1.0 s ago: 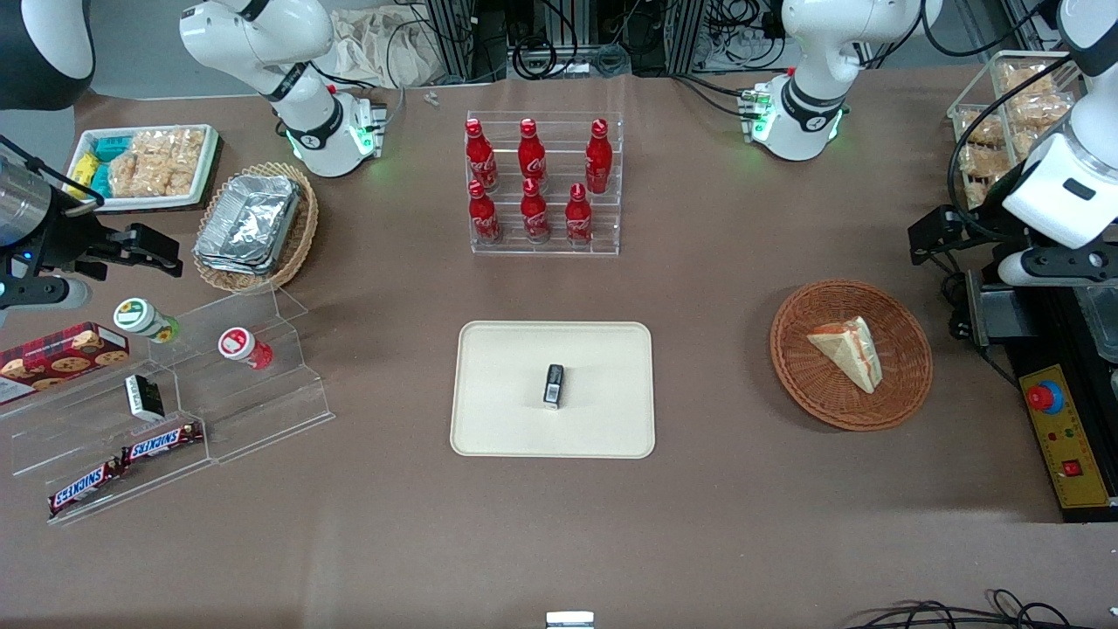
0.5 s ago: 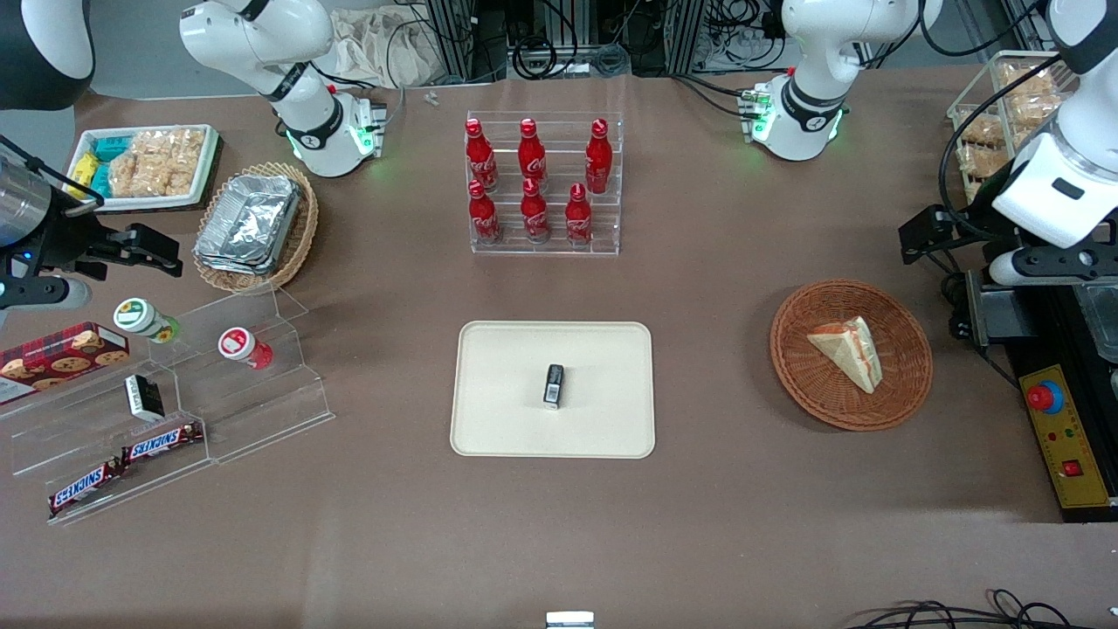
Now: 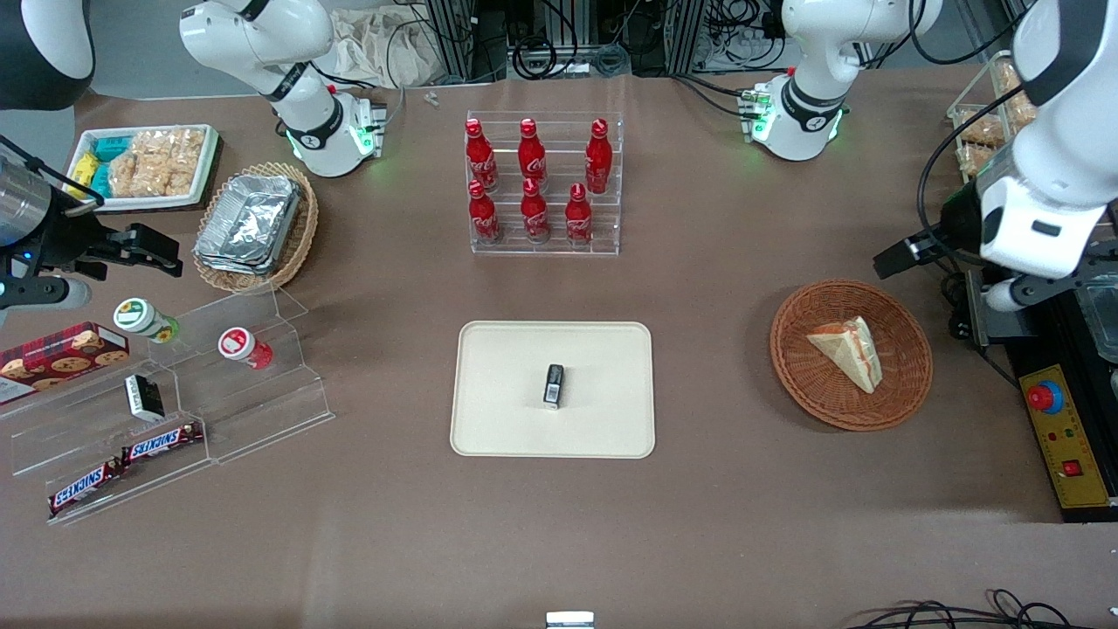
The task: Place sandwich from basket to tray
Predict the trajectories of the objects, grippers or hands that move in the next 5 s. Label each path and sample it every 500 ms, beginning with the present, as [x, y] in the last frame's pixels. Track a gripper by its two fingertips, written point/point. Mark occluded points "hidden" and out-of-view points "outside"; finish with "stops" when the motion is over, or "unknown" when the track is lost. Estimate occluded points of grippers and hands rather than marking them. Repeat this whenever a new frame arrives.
triangular wrapped sandwich: [849, 349] [849, 349] [849, 349] [849, 349] [849, 349] [852, 351] [849, 342] [792, 330] [687, 344] [635, 368] [632, 374]
gripper: [886, 284]/[944, 258] [854, 324]/[895, 288] [835, 336]/[869, 302] [840, 348]/[869, 315] [837, 355]/[858, 332] [842, 352]/[853, 341] [859, 334]/[868, 329] [776, 307]/[788, 305] [678, 317]/[690, 316] [623, 352]/[634, 351] [621, 370]/[640, 369]

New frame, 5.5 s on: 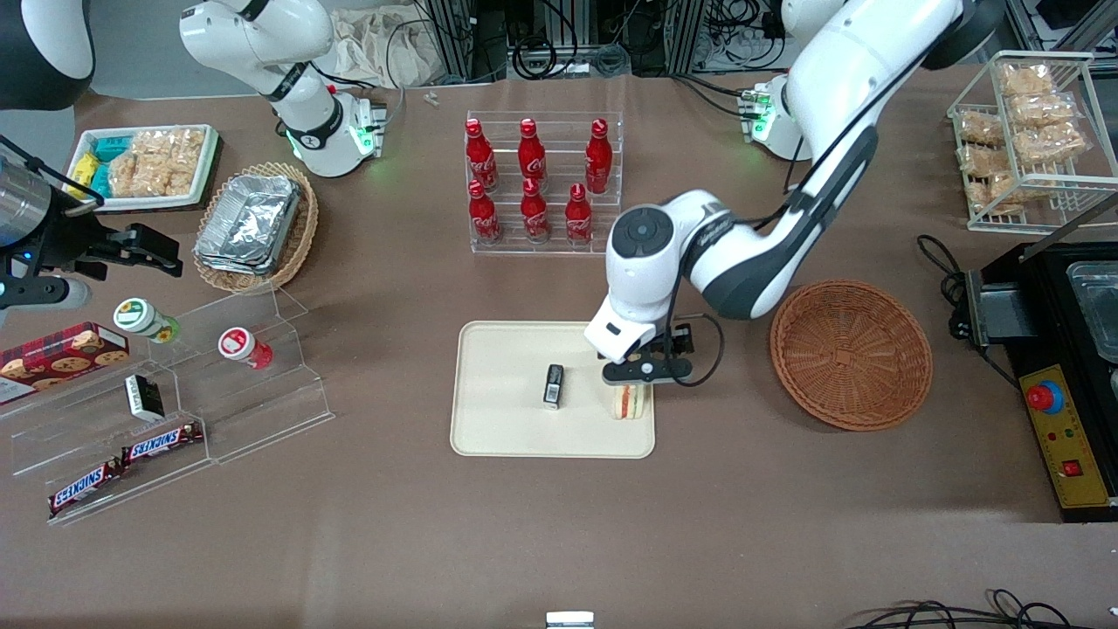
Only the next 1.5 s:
gripper: [616, 370]/[668, 367] [678, 357]/[739, 351] [794, 309]/[862, 309] [897, 238]/[973, 240]

